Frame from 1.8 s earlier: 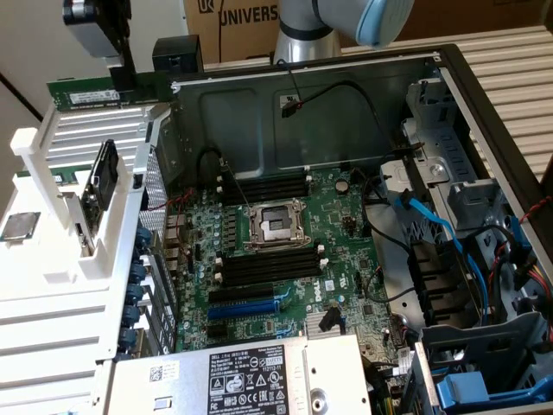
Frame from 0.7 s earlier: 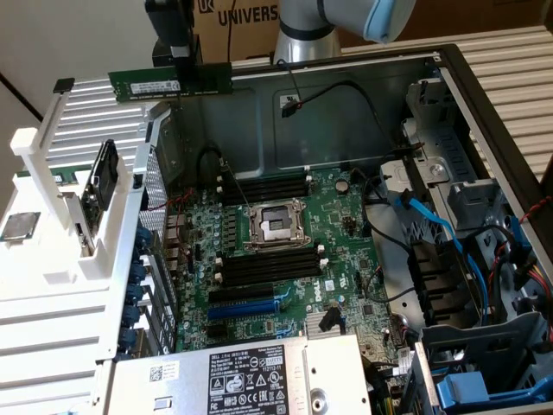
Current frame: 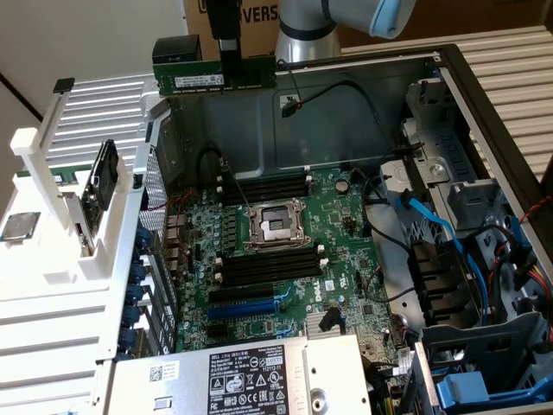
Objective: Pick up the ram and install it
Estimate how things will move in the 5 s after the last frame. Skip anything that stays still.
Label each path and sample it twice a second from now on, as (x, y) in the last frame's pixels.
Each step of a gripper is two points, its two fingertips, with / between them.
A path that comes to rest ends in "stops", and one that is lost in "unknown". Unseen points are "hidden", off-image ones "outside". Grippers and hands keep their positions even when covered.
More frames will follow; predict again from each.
green RAM stick: (215, 76) (239, 76) (255, 77) (258, 80) (261, 87) (265, 106) (268, 114) stops
black robot gripper: (232, 74)/(233, 69) (257, 74)/(257, 69) (273, 75)/(273, 70) (276, 78)/(276, 73) (279, 86)/(279, 81) (283, 105)/(283, 100) (285, 114)/(285, 108) stops

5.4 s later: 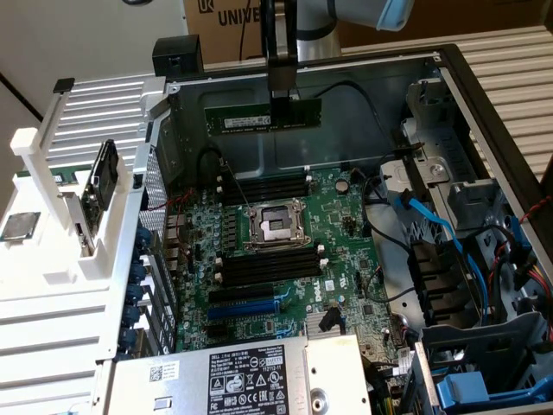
green RAM stick: (264, 118) (259, 121) (257, 129) (257, 140) (259, 147) (260, 153) (261, 160) (262, 166) (263, 172) (264, 178) (265, 184)
black robot gripper: (280, 118)/(280, 112) (274, 121)/(274, 116) (273, 129)/(273, 124) (274, 140)/(274, 135) (275, 147)/(275, 141) (276, 153)/(276, 148) (277, 160)/(277, 155) (278, 166)/(278, 161) (279, 172)/(279, 167) (280, 179)/(280, 173) (280, 185)/(280, 180)

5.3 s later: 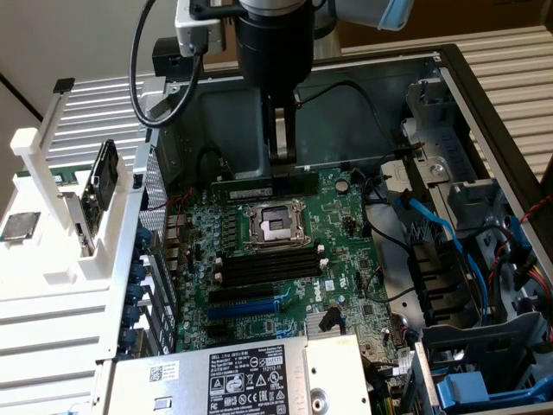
green RAM stick: (265, 188) (266, 198) (268, 208) (269, 219) (270, 229) (271, 238) (271, 249) stops
black robot gripper: (281, 188)/(281, 183) (282, 199)/(282, 194) (283, 209)/(283, 204) (284, 220)/(284, 214) (285, 230)/(285, 224) (286, 239)/(286, 234) (287, 250)/(287, 245) (288, 253)/(288, 248) stops

